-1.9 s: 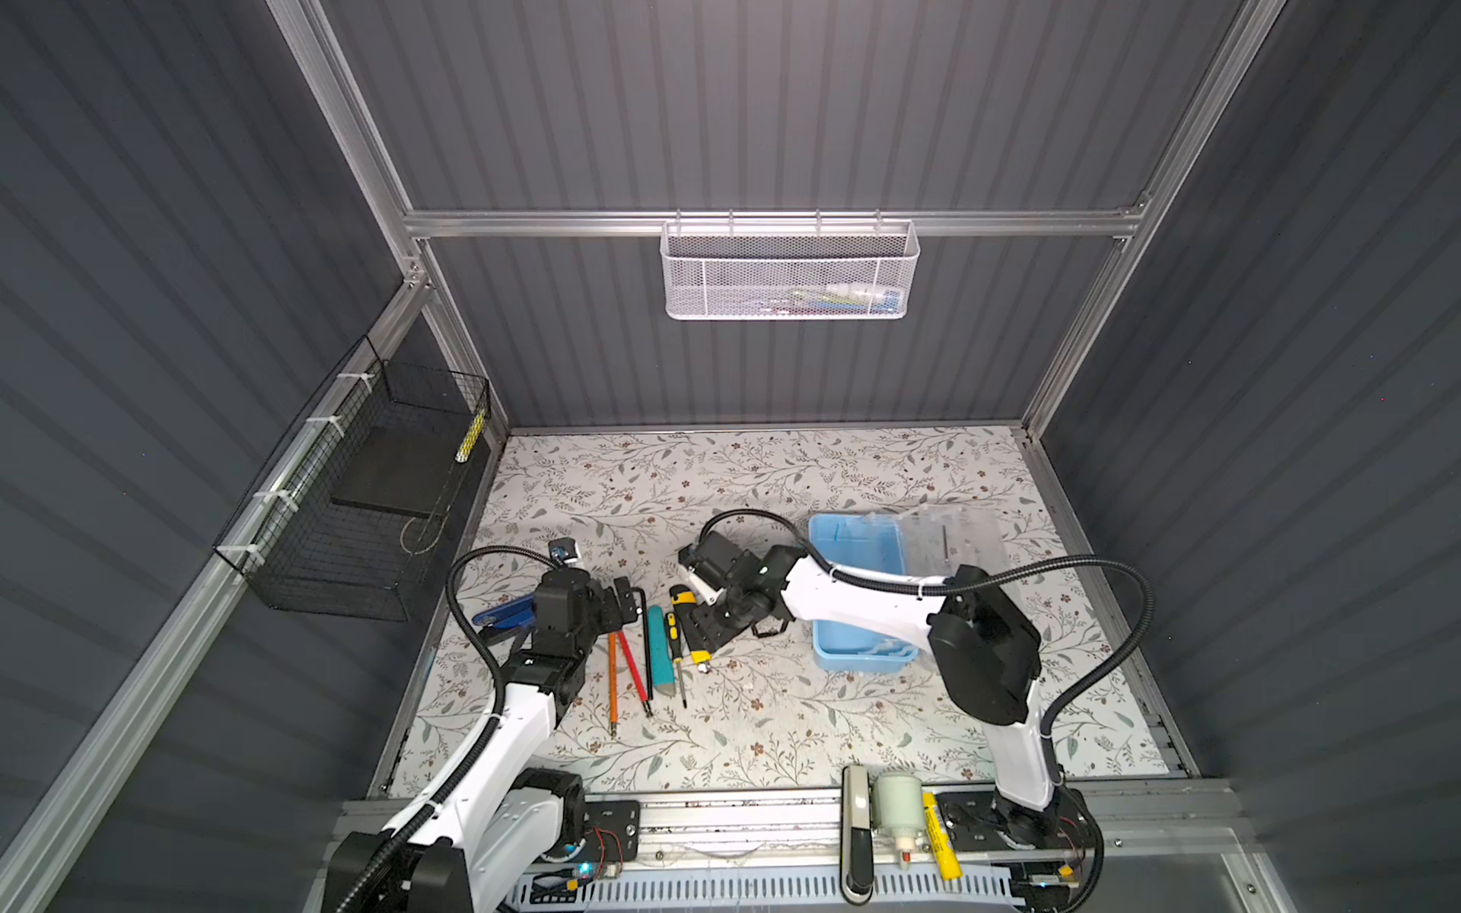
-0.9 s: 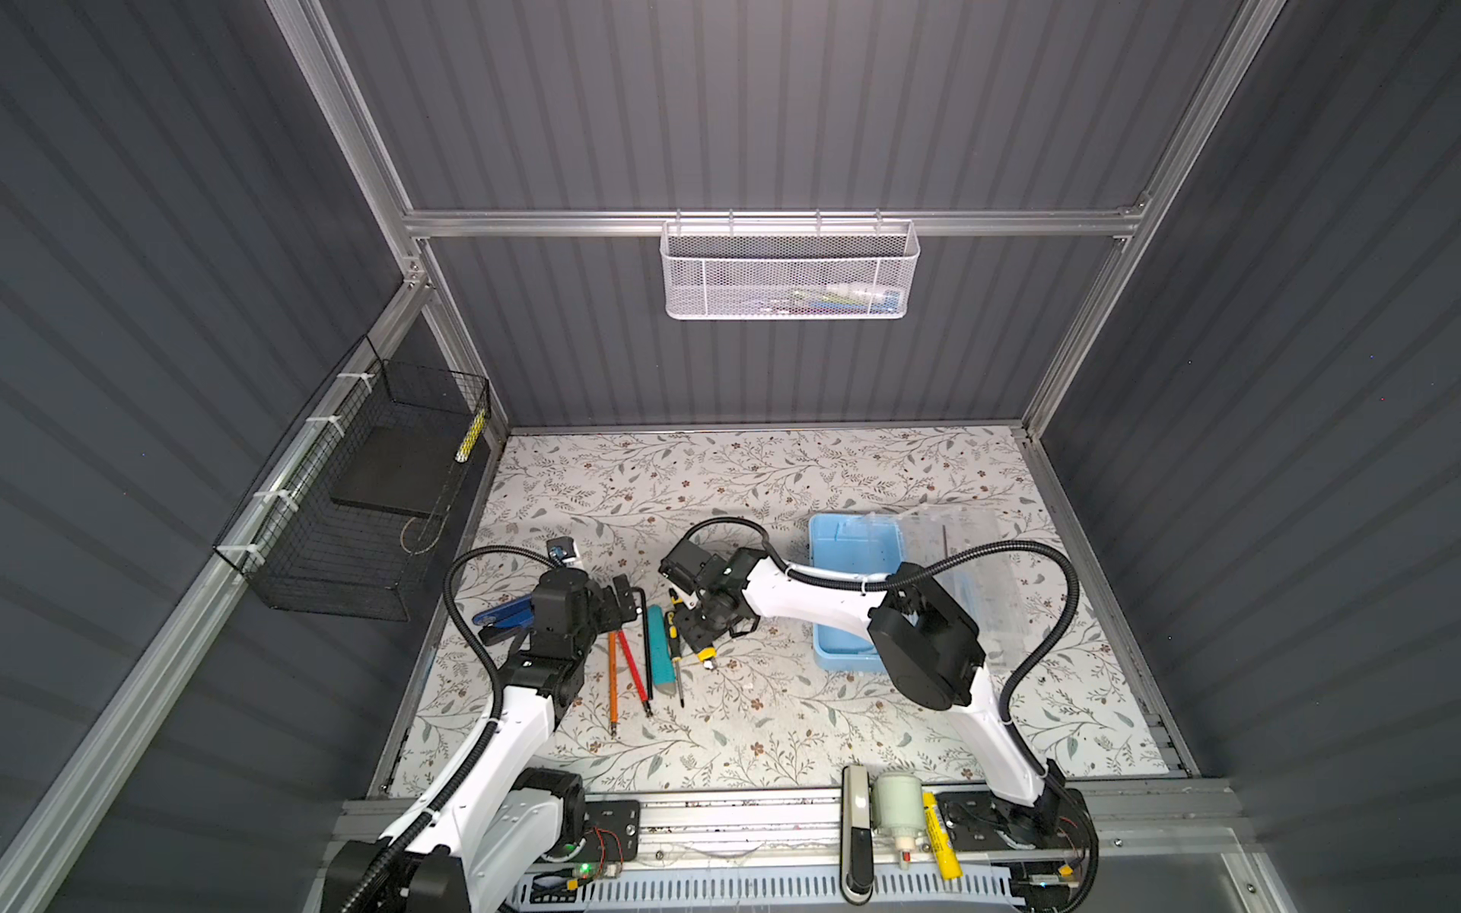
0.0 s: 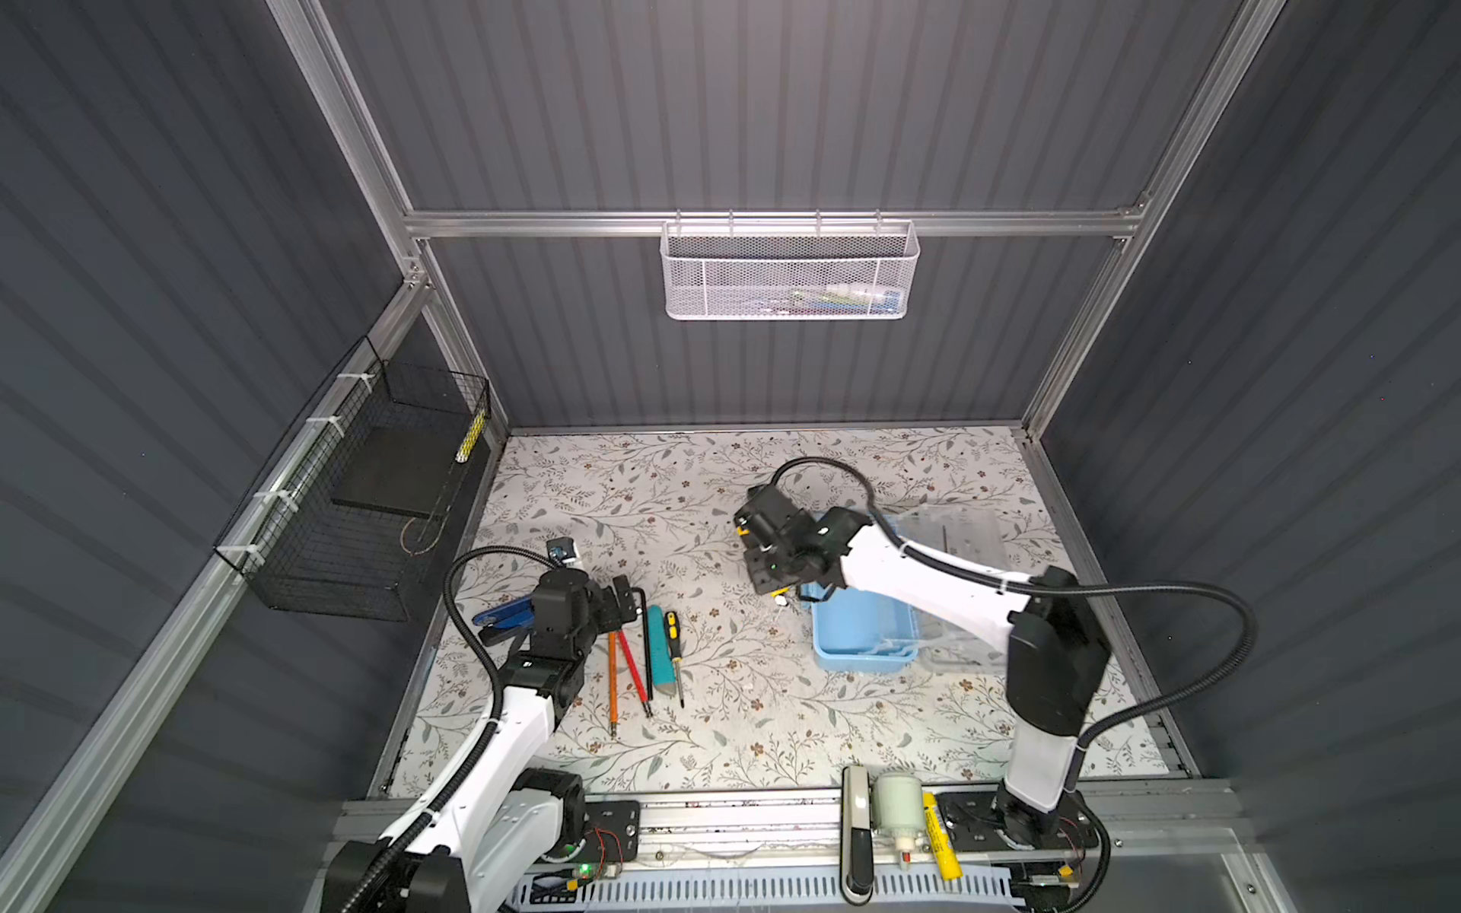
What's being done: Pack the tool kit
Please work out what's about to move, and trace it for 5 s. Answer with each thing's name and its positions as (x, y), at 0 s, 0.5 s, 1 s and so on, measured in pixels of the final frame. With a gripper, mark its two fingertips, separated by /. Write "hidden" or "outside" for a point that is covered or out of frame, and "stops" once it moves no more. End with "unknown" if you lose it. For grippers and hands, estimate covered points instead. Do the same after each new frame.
yellow and black utility knife: (765, 564) (874, 559) (886, 572) stops
small black and yellow screwdriver: (678, 653) (678, 653) (678, 653) (678, 653) (678, 653) (678, 653) (678, 653) (697, 638) (743, 602) (789, 565) (897, 530)
robot's right gripper: (757, 569)/(776, 563) (865, 560)/(886, 557) (888, 580)/(910, 580) (876, 571)/(908, 570) (702, 597)/(731, 587) (652, 614)/(679, 603) (662, 630)/(688, 617) (658, 635)/(679, 622) (667, 628)/(680, 622) (708, 599)/(721, 594) (880, 510)/(896, 509)

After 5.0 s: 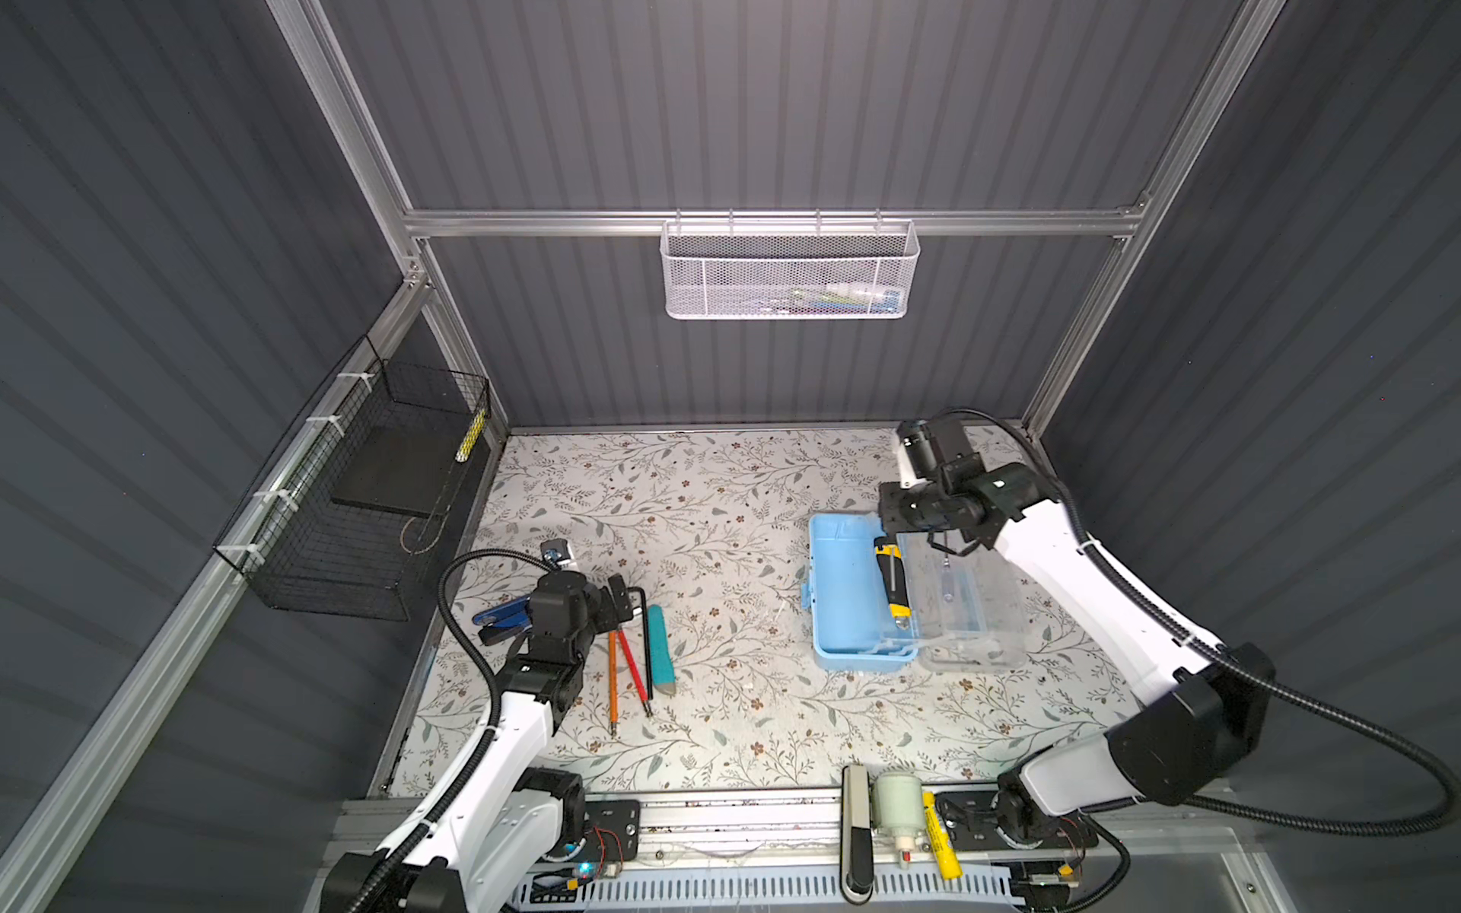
small black and yellow screwdriver: (897, 530) (959, 575) stops
robot's left gripper: (560, 593)/(618, 579) (562, 594)/(619, 580) (562, 595)/(620, 581) (557, 593)/(616, 579) (549, 599)/(607, 581) (536, 604)/(595, 582) (531, 619)/(589, 594) stops
robot's right gripper: (880, 510)/(895, 509) (949, 544)/(965, 544) (943, 540)/(963, 539) (844, 534)/(880, 522) (679, 651)/(710, 622) (660, 681)/(691, 647) (658, 670)/(691, 641) (643, 674)/(676, 646) (656, 669)/(687, 642) (661, 662)/(688, 636) (666, 648)/(684, 634)

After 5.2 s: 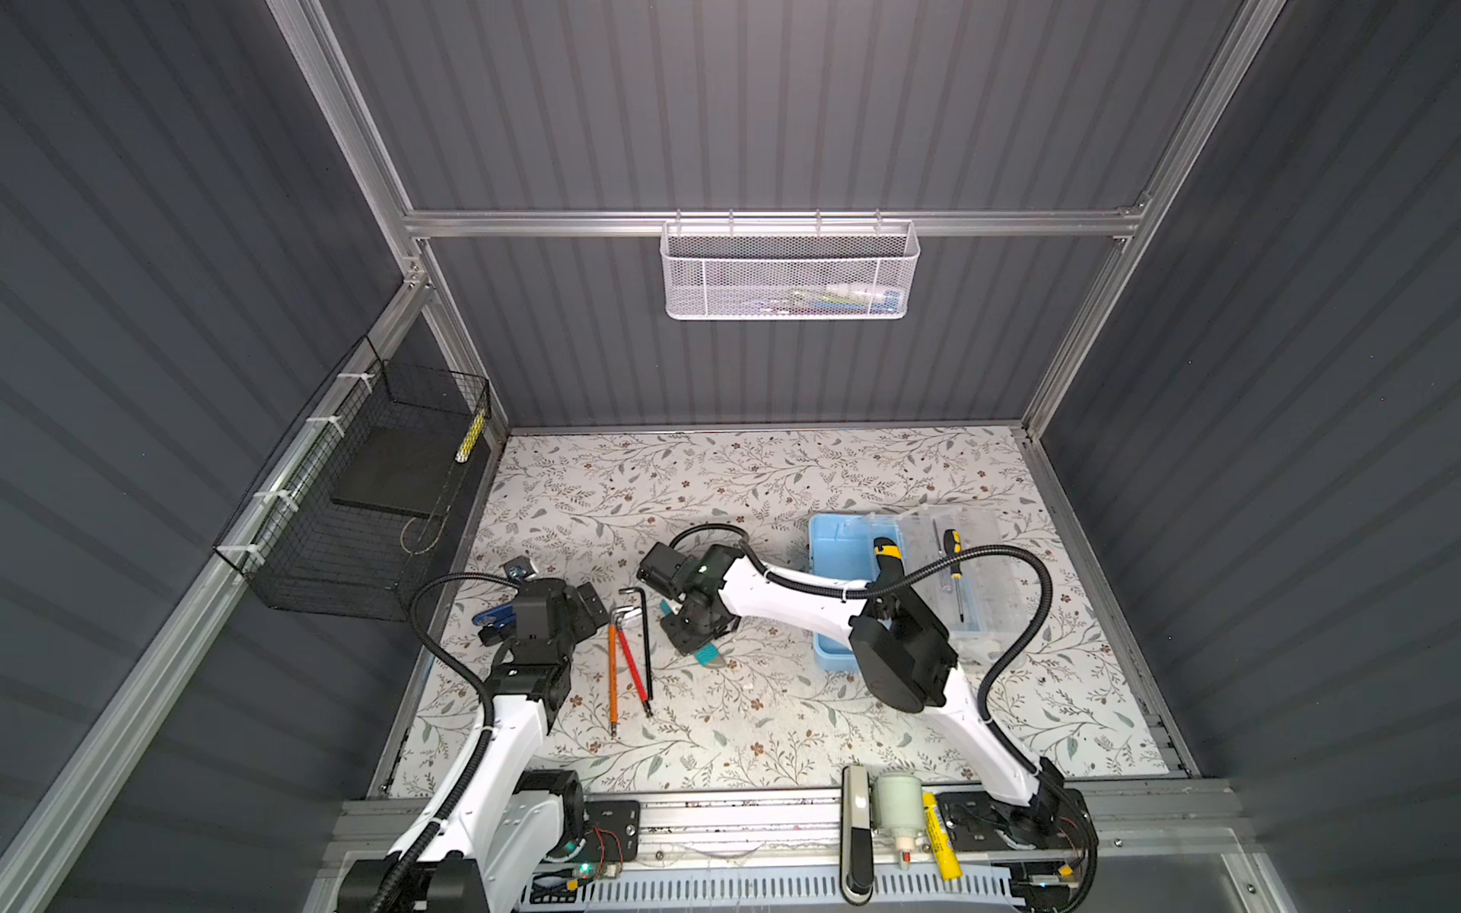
teal cutter: (689, 630) (781, 578) (868, 562) (906, 566) (918, 571) stops
black hex key: (646, 641) (646, 641) (646, 641) (646, 641) (646, 641) (646, 641) (646, 641) (646, 641) (650, 640) (665, 633) (691, 618)
robot's right gripper: (684, 642)/(697, 633) (758, 587)/(773, 581) (874, 553)/(892, 550) (900, 567)/(917, 563) (899, 575)/(925, 567) (797, 566)/(831, 553) (666, 617)/(697, 601) (641, 641)/(670, 622) (637, 641)/(666, 622) (658, 637)/(674, 625) (669, 626)/(676, 622)

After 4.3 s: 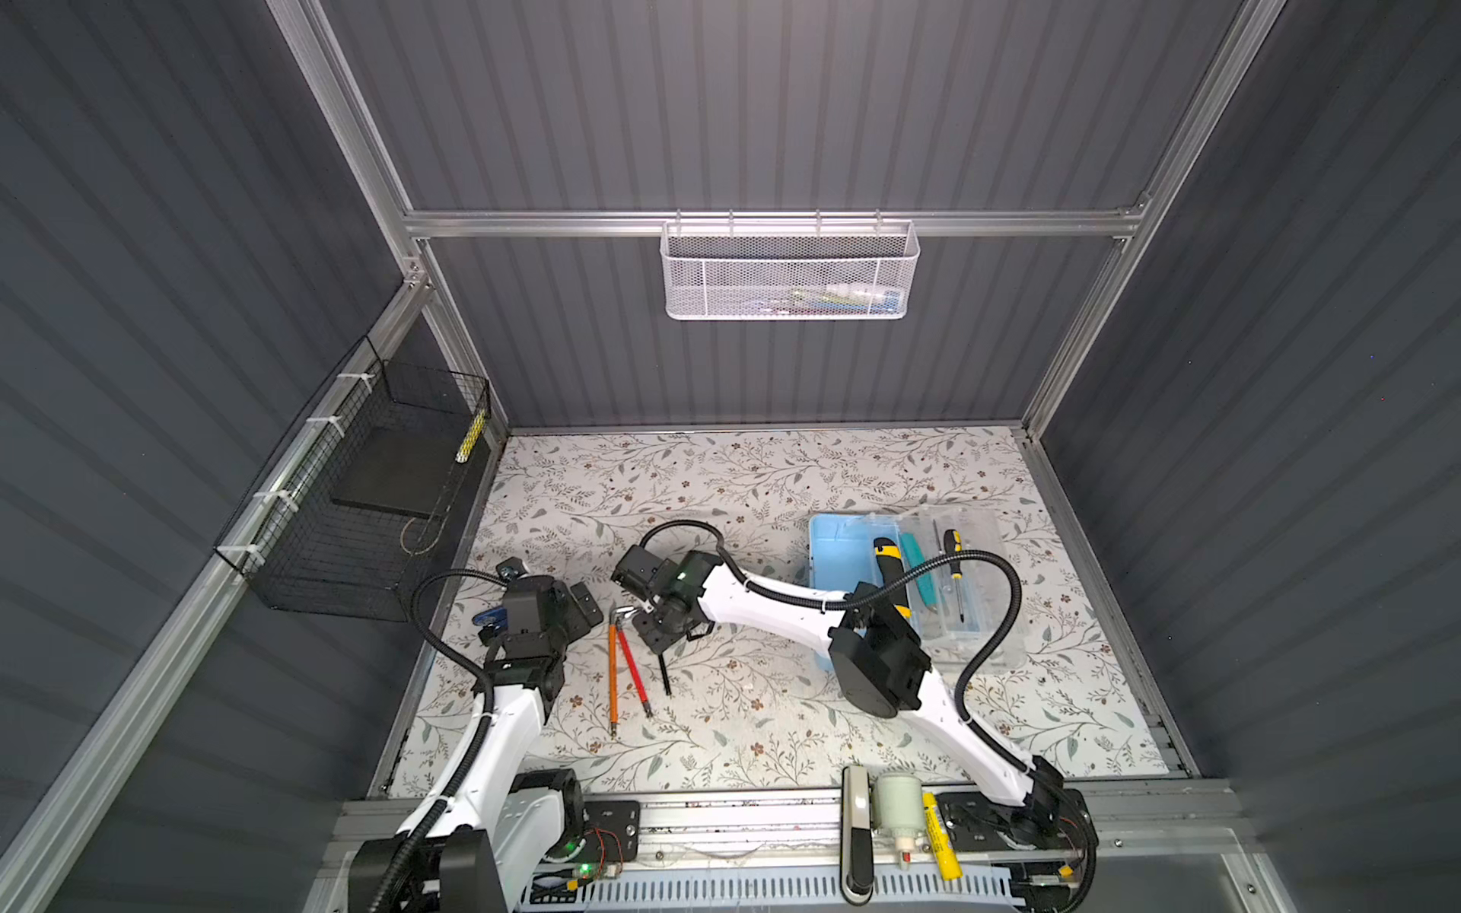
black hex key: (655, 639) (681, 624) (706, 609) (749, 599) (819, 597) (850, 596) stops
robot's right gripper: (649, 640)/(670, 625) (665, 632)/(675, 624) (684, 614)/(689, 612) (741, 569)/(746, 568) (850, 575)/(855, 575) (847, 583)/(852, 583) (844, 586)/(849, 587) (836, 581)/(855, 581) (719, 576)/(748, 562) (625, 674)/(651, 650) (622, 675)/(644, 655)

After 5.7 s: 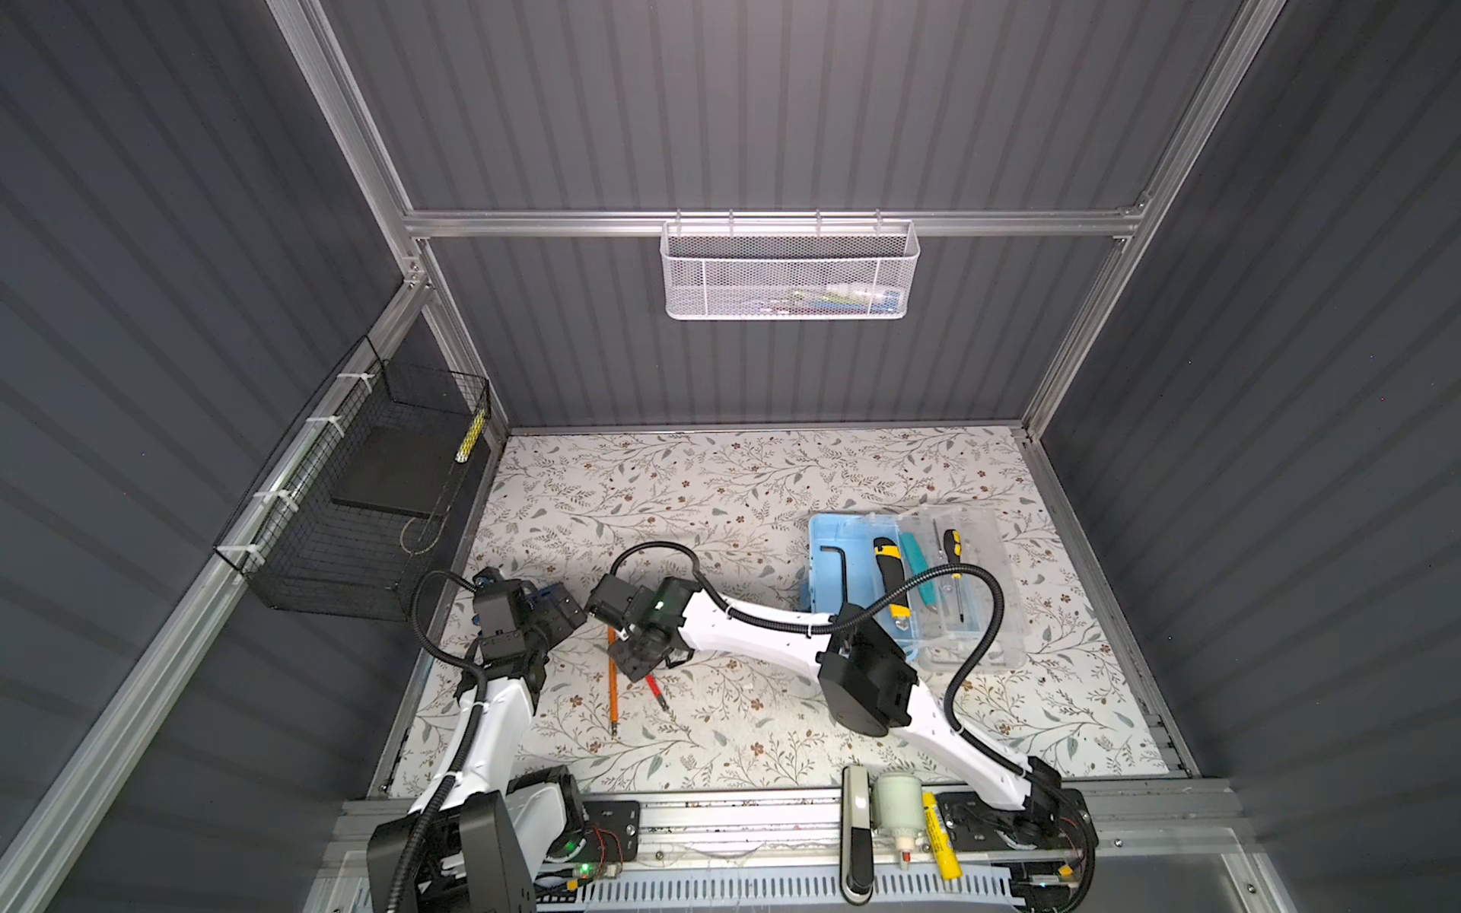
red hex key: (639, 660) (671, 648) (776, 568) (845, 584) (831, 587) stops
robot's right gripper: (630, 661)/(641, 653) (663, 646)/(669, 641) (768, 553)/(775, 551) (840, 564)/(847, 564) (826, 573)/(833, 573) (823, 583)/(829, 583) (821, 582)/(843, 581) (723, 564)/(757, 556) (611, 636)/(645, 620) (601, 663)/(632, 643) (604, 669)/(631, 651)

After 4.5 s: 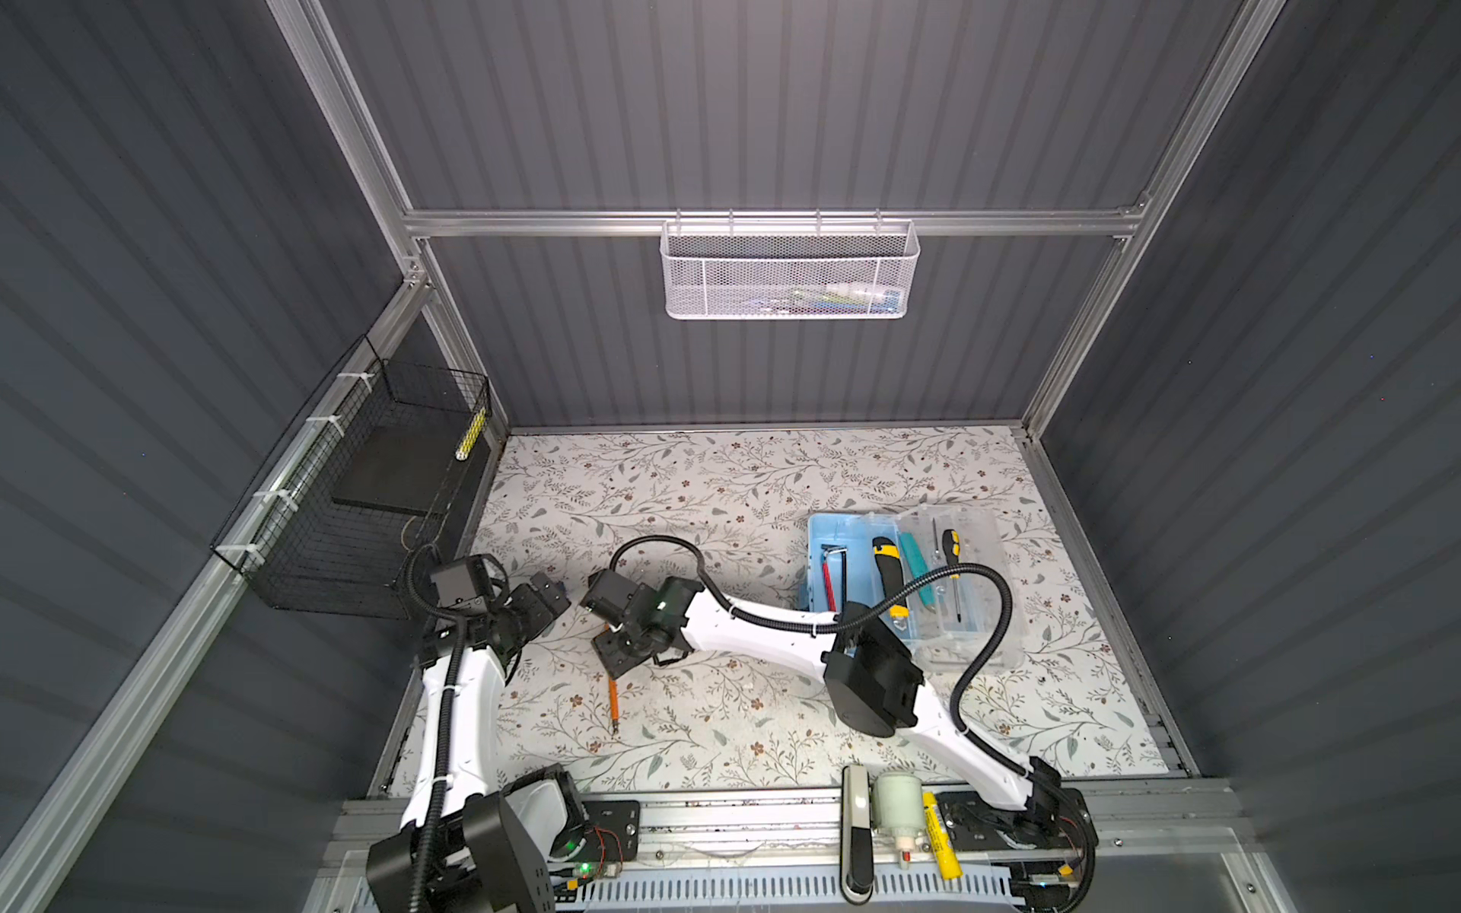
orange hex key: (612, 669) (627, 660) (645, 651) (672, 639) (699, 628) (775, 584) (823, 574) (848, 585) (854, 590) stops
robot's left gripper: (514, 635)/(558, 592) (523, 630)/(567, 590) (532, 623)/(573, 583) (539, 606)/(579, 570) (570, 579)/(615, 553) (620, 556)/(666, 544) (633, 564)/(680, 562) (637, 565)/(684, 564) (640, 563)/(686, 563) (641, 563)/(687, 564) (671, 572)/(718, 578)
robot's right gripper: (601, 663)/(632, 643) (604, 669)/(631, 651) (631, 655)/(650, 641) (648, 642)/(655, 637) (692, 624)/(698, 621) (757, 553)/(764, 551) (840, 568)/(846, 567) (840, 576)/(847, 574) (850, 581)/(857, 579) (847, 585)/(862, 581) (834, 541)/(865, 538)

